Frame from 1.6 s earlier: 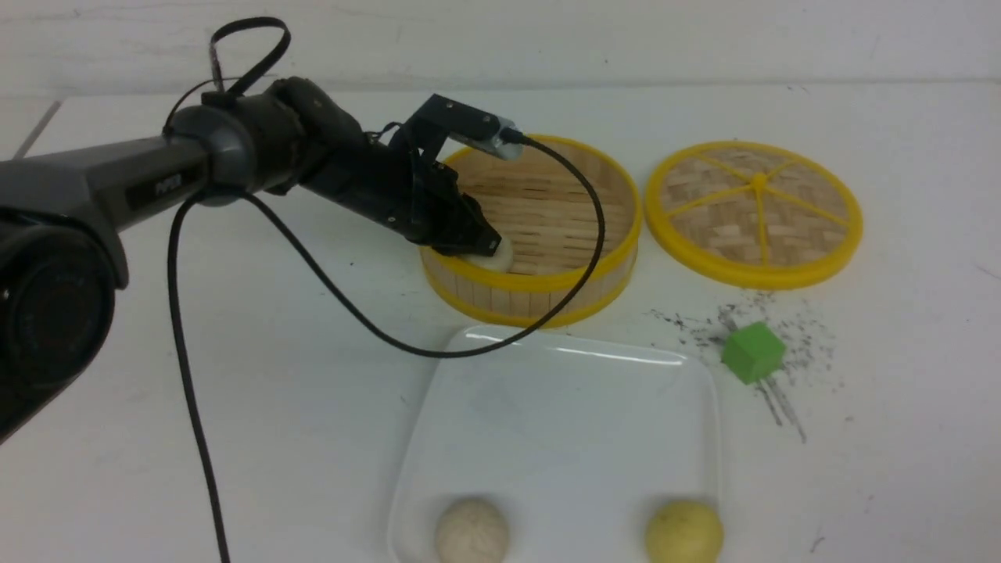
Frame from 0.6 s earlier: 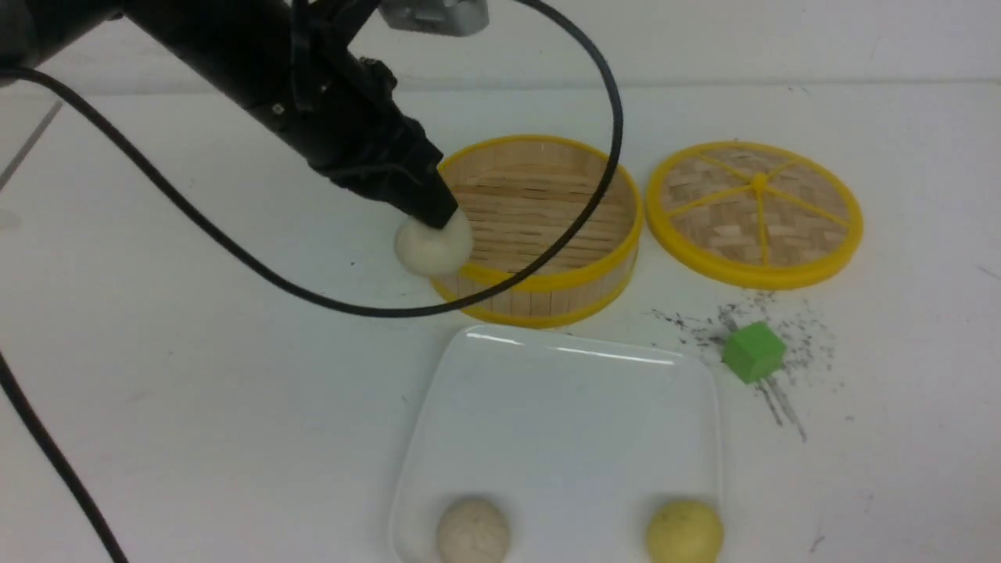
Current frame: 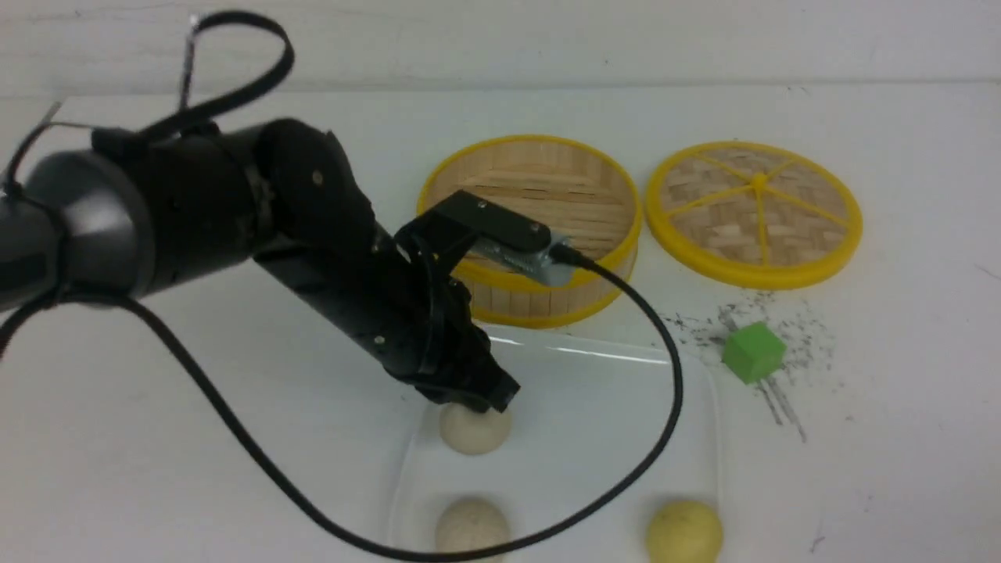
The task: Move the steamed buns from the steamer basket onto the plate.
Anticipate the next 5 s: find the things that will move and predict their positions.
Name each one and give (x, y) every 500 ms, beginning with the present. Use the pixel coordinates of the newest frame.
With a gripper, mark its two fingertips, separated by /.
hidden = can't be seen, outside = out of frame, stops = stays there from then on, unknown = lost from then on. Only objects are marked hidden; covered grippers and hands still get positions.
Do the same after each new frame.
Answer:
white steamed bun: (475, 422) (475, 430) (472, 440) stops
robot's left gripper: (484, 392)/(486, 393) (499, 418)/(501, 420) (480, 382)/(534, 412) outside/(427, 5) outside outside outside outside outside outside outside/(55, 559)

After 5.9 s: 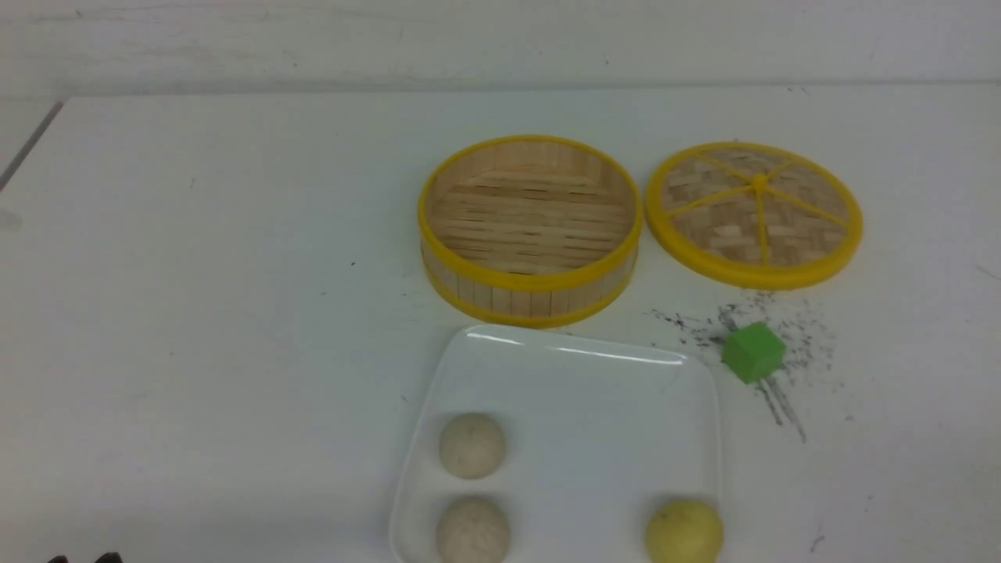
robot's right gripper: outside outside outside outside outside (996, 561)/outside outside outside outside outside outside

